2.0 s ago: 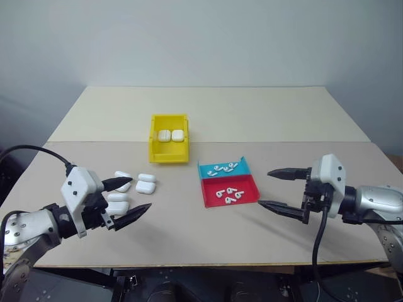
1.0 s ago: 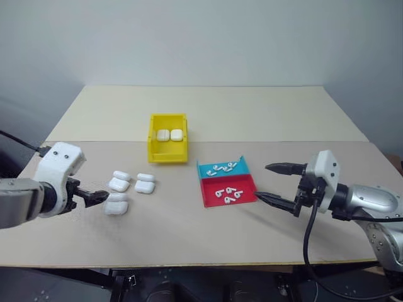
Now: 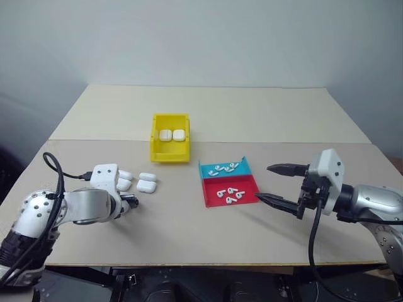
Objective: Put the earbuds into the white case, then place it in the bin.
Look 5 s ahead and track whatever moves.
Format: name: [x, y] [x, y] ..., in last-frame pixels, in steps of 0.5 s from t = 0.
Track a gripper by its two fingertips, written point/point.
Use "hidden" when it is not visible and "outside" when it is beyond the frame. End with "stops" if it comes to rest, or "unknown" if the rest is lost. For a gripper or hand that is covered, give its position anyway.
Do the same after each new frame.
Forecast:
white earbud charging case: [117, 204] [118, 203] [119, 181] [150, 155] [171, 178] [166, 209] [166, 221] [166, 221] [166, 221] [164, 221] [161, 224]
left gripper: [134, 196]/[137, 203] [133, 194]/[137, 202] [123, 177]/[135, 183] [145, 149]/[166, 160] [173, 168]/[179, 194] [169, 197]/[168, 225] [168, 208]/[164, 237] [153, 200]/[150, 230] [161, 208]/[152, 235] [165, 212]/[159, 237] [162, 214]/[156, 235]
right gripper: [266, 168]/[254, 194] [266, 168]/[254, 195] [265, 166]/[253, 192] [261, 157]/[246, 181] [258, 155]/[243, 179] [256, 158]/[241, 184] [255, 161]/[241, 187] [254, 161]/[239, 188] [254, 164]/[239, 190] stops

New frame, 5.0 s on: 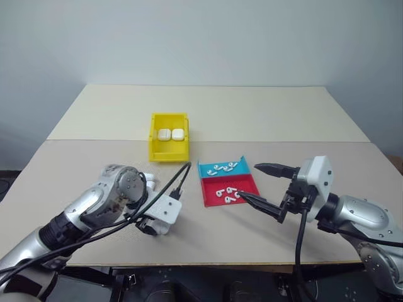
white earbud charging case: [161, 224] [176, 172] [184, 181] [185, 173] [174, 167] [163, 181] [163, 181] [162, 182] [159, 185] [160, 184] [160, 182]
red and blue tray: [227, 184] [227, 184] [227, 184] [227, 184] [227, 184] [227, 184] [227, 184] [225, 183] [227, 183] [234, 186] [240, 189]
white earbud: [230, 200] [230, 200] [230, 200] [230, 200] [230, 200] [230, 200] [229, 200] [227, 199] [230, 199] [236, 203] [242, 206]
white earbud: [220, 193] [220, 193] [220, 193] [220, 193] [220, 193] [220, 193] [220, 193] [218, 192] [220, 193] [225, 196] [231, 199]
white earbud: [231, 190] [231, 190] [231, 190] [231, 190] [230, 190] [229, 189] [229, 189] [226, 188] [229, 189] [235, 192] [241, 196]
white earbud: [239, 194] [239, 194] [239, 194] [239, 194] [239, 194] [239, 194] [238, 194] [236, 193] [238, 194] [244, 198] [251, 201]
white earbud: [212, 174] [212, 174] [212, 174] [212, 174] [212, 174] [212, 174] [211, 174] [209, 173] [211, 173] [217, 176] [223, 178]
white earbud: [219, 168] [219, 168] [219, 168] [219, 168] [219, 168] [219, 168] [218, 168] [215, 167] [218, 168] [224, 170] [229, 173]
white earbud: [228, 169] [228, 169] [228, 169] [228, 169] [228, 169] hidden [227, 169] [225, 169] [227, 169] [233, 172] [239, 174]
white earbud: [233, 165] [233, 165] [233, 165] [233, 165] [233, 165] hidden [232, 165] [230, 164] [232, 165] [238, 167] [244, 170]
left gripper: [162, 214]/[156, 235] [176, 164]/[184, 187] [186, 170]/[194, 201] [191, 162]/[196, 195] [180, 158]/[187, 187] [172, 171]/[174, 202] [172, 171]/[173, 201] [172, 172]/[173, 202] [168, 175]/[170, 206] [169, 174]/[171, 204] [170, 172]/[172, 203]
right gripper: [254, 166]/[237, 193] [256, 155]/[240, 178] [245, 161]/[236, 188] [239, 169]/[235, 196] [239, 182]/[235, 203] [235, 191]/[230, 201] [239, 184]/[237, 192] [241, 164]/[242, 177] [243, 175]/[243, 184] [246, 171]/[248, 183] [250, 167]/[253, 182]

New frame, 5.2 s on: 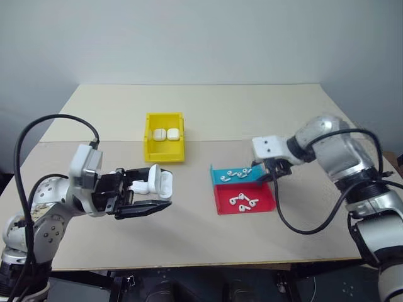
white earbud charging case: [161, 182] [161, 185] [161, 189] [161, 190] [161, 190] [161, 191] [161, 191] [162, 189] [162, 186] [184, 177] [206, 167]
white earbud: [244, 208] [246, 208] [247, 209] [249, 209] [249, 209] [249, 210] [248, 210] [244, 207] [234, 196] [228, 175] [222, 154]
left gripper: [170, 172]/[172, 203] [171, 175]/[172, 206] [170, 179]/[172, 210] [170, 180]/[171, 211] [170, 180]/[171, 212] [170, 181]/[172, 212] [171, 180]/[173, 212] [170, 179]/[173, 210] [171, 176]/[174, 206] [190, 168]/[196, 196] [208, 160]/[217, 186]
right gripper: [251, 165]/[255, 182] [244, 193]/[247, 209] [247, 202]/[245, 212] [248, 204]/[247, 212] [250, 206]/[248, 213] [250, 207]/[249, 215] [249, 208]/[248, 216] [244, 204]/[244, 212] [234, 192]/[233, 200] [228, 171]/[225, 179] [222, 150]/[216, 158]

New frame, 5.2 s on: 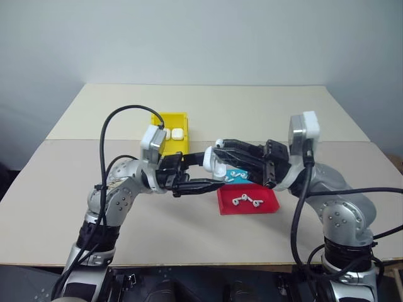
white earbud charging case: [215, 163] [214, 165] [213, 167] [207, 163] [178, 168] [177, 178] [181, 180] stops
white earbud: [219, 145] [220, 151] [220, 157] hidden [190, 176] [190, 175] [190, 175] [190, 175] hidden hidden [187, 175]
left gripper: [216, 157]/[225, 182] [215, 159]/[224, 186] [214, 161]/[223, 188] [208, 157]/[215, 183] [180, 162]/[188, 186] [183, 170]/[187, 197] [187, 172]/[191, 199] [187, 174]/[192, 202] stops
right gripper: [219, 142]/[213, 150] [220, 145]/[214, 157] [219, 148]/[213, 165] [224, 148]/[217, 177] [244, 157]/[235, 181] [246, 179]/[243, 202] [242, 193]/[243, 207] [237, 196]/[246, 207] [238, 197]/[246, 207] [241, 197]/[244, 206] [242, 198]/[242, 209]

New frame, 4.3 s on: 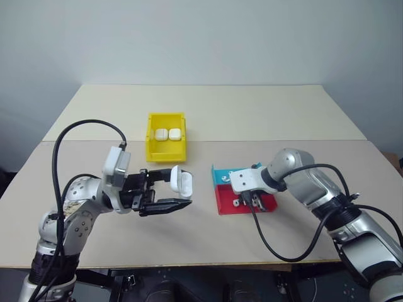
white earbud charging case: [181, 182] [181, 183] [181, 184] [180, 184] [192, 171] [212, 154] [217, 154] [217, 157] [203, 149] [196, 150] [194, 153]
white earbud: [238, 202] [238, 202] [238, 202] [238, 203] [243, 163] [234, 134] [222, 141] [220, 151] [206, 144] [199, 145] [197, 148]
left gripper: [188, 172]/[192, 201] [187, 174]/[192, 203] [187, 175]/[191, 204] [186, 175]/[191, 204] [196, 162]/[203, 192] [215, 146]/[224, 175] [218, 147]/[229, 175] [217, 150]/[228, 178] [203, 141]/[215, 168] [196, 141]/[209, 169] [193, 145]/[207, 172]
right gripper: [241, 197]/[245, 205] [242, 198]/[243, 208] [241, 198]/[239, 209] [238, 200]/[237, 208] [243, 159]/[240, 164] [234, 129]/[229, 135] [222, 135]/[216, 143] [225, 137]/[218, 153] [234, 137]/[230, 155] [239, 152]/[239, 167] [242, 167]/[245, 178]

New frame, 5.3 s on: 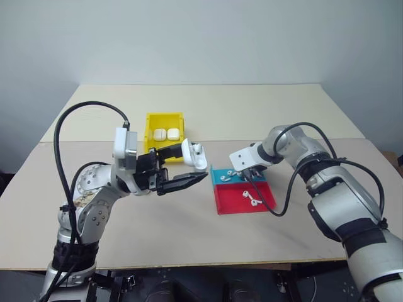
white earbud charging case: [195, 155] [193, 157] [195, 152] [209, 145] [214, 145] [216, 148] [222, 151] [230, 154] [191, 111] [174, 114] [178, 141]
white earbud: [198, 149] [196, 151] [198, 147] [213, 140] [218, 140] [220, 143] [225, 146] hidden hidden hidden hidden
white earbud: [241, 174] [240, 174] [236, 146] [230, 131] [222, 143] [222, 154] [228, 156] hidden hidden hidden hidden
left gripper: [194, 146]/[208, 174] [193, 148]/[207, 176] [195, 144]/[208, 171] [209, 139]/[222, 165] [214, 140]/[226, 165] [216, 142]/[227, 167] [222, 145]/[233, 167] [225, 144]/[239, 166] [182, 106]/[202, 118] [167, 115]/[184, 117] [160, 120]/[181, 120]
right gripper: [241, 169]/[243, 179] [239, 171]/[241, 179] [237, 144]/[236, 152] [231, 125]/[227, 133] [223, 136]/[218, 149] [217, 140]/[214, 154] [212, 128]/[211, 132] [207, 144]/[205, 148] [232, 98]/[232, 101] [236, 130]/[235, 133] [236, 143]/[236, 146]

